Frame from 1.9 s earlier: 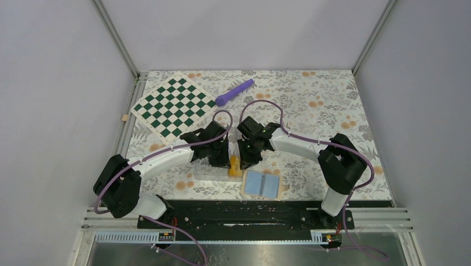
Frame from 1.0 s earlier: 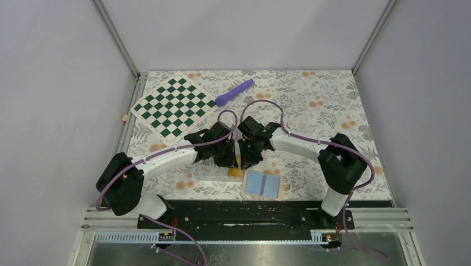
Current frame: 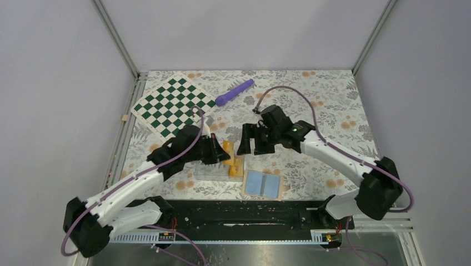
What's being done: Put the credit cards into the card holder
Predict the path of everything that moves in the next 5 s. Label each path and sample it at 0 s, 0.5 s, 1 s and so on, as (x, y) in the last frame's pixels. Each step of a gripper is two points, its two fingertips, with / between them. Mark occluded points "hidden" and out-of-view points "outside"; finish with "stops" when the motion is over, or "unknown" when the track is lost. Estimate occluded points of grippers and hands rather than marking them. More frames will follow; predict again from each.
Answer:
orange credit card: (228, 153) (228, 160) (230, 162) (230, 163) (232, 161) (233, 160) (233, 161) (233, 162) (233, 162) (233, 163) (232, 166)
orange credit card: (228, 153) (228, 160) (230, 162) (230, 163) (231, 161) (232, 160) (232, 161) (232, 162) (232, 162) (232, 163) (231, 166)
robot's left gripper: (230, 157)/(230, 157) (229, 164)/(229, 164) (233, 165)/(233, 165) (234, 164)/(235, 166) (230, 165)/(233, 166) (233, 165)/(233, 165) (231, 167)/(231, 167) (233, 167)/(233, 168) (232, 167)/(232, 167) (232, 170)/(232, 170) (232, 174)/(233, 174)
robot's right gripper: (238, 153)/(254, 153) (241, 147)/(245, 148) (238, 148)/(238, 149) (234, 153)/(234, 153) (237, 151)/(237, 151) (238, 146)/(242, 149) (243, 147)/(247, 150) (238, 154)/(242, 156) (239, 156)/(242, 157) (235, 156)/(241, 158) (233, 156)/(234, 156)

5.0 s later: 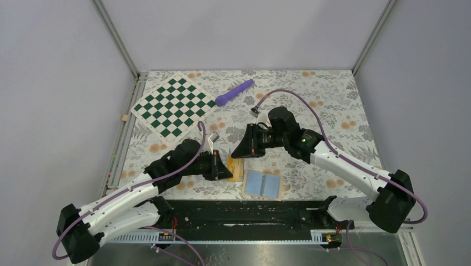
orange credit card: (232, 167) (232, 168) (232, 168) (232, 168) (234, 170) (234, 170) (236, 171) (241, 169) stops
orange credit card: (231, 167) (231, 168) (231, 168) (231, 168) (233, 170) (233, 170) (235, 171) (239, 170) stops
robot's left gripper: (232, 175)/(232, 175) (232, 175)/(232, 175) (232, 176)/(232, 176) (232, 176)/(233, 176) (234, 179)/(234, 179) (234, 180)/(234, 180) (235, 179)/(235, 179) (242, 177)/(242, 177) stops
robot's right gripper: (232, 155)/(233, 156) (236, 158)/(244, 160) (236, 161)/(243, 163) (236, 161)/(239, 162) (237, 163)/(238, 163) (235, 162)/(243, 164) (244, 155)/(249, 157) stops

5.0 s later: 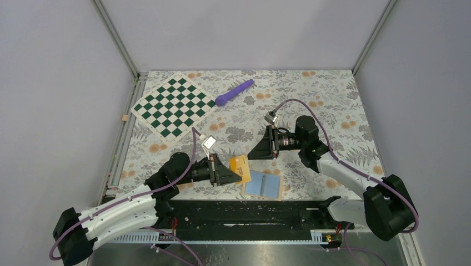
orange credit card: (242, 168) (243, 169) (243, 170) (244, 171) (246, 171) (249, 171) (251, 170) (259, 169) (266, 171) (270, 174) (272, 177)
orange credit card: (241, 169) (241, 170) (241, 170) (243, 171) (244, 171) (245, 172) (246, 172) (237, 171) (222, 165) (225, 166) (230, 166)
robot's left gripper: (242, 177)/(242, 178) (242, 178)/(242, 178) (242, 179)/(242, 179) (243, 180)/(243, 180) (244, 181)/(244, 181) (244, 181)/(244, 181) (245, 178)/(245, 178) (239, 179)/(239, 179) (220, 173)/(220, 173) (227, 171)/(227, 171) (227, 173)/(233, 172)
robot's right gripper: (248, 155)/(248, 157) (247, 156)/(247, 157) (246, 158)/(246, 159) (245, 160)/(245, 160) (241, 172)/(241, 173) (241, 172)/(241, 172) (249, 168)/(249, 168) (258, 166)/(258, 166) (265, 168)/(265, 168) (269, 171)/(269, 171) (270, 175)/(270, 175)

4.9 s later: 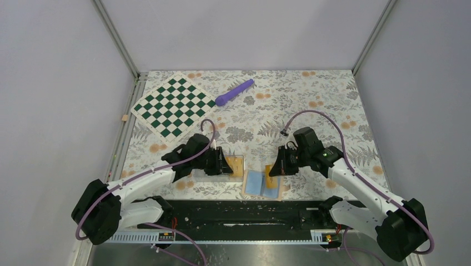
robot's left gripper: (229, 172)/(232, 171) (222, 169)/(233, 169) (242, 182)/(247, 183) (245, 194)/(249, 194) (247, 194)/(249, 194) (248, 194)/(249, 194) (249, 194)/(250, 194) stops

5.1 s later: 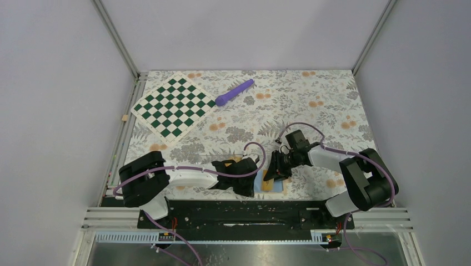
robot's left gripper: (253, 195)/(253, 195) (253, 195)/(253, 195) (253, 195)/(254, 195) (254, 195)/(254, 195) (255, 195)/(255, 195) (249, 195)/(252, 196) (241, 191)/(244, 191) (245, 189)/(246, 189) (246, 190)/(247, 190) stops

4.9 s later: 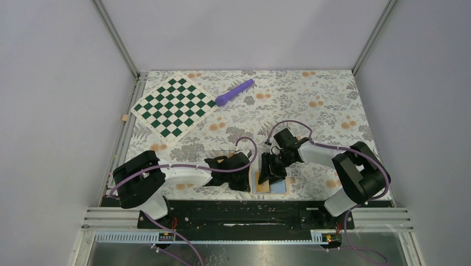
robot's left gripper: (249, 190)/(250, 190) (249, 190)/(251, 191) (243, 181)/(253, 183) (216, 155)/(226, 153) (222, 162)/(226, 161) (231, 164)/(232, 164) (232, 164)/(232, 164) (236, 161)/(236, 161) (231, 161)/(235, 161) (233, 161)/(233, 161) (236, 160)/(236, 160)
robot's right gripper: (259, 183)/(266, 184) (255, 185)/(266, 186) (260, 184)/(273, 184) (254, 172)/(267, 172) (246, 165)/(257, 166) (243, 169)/(247, 169) stops

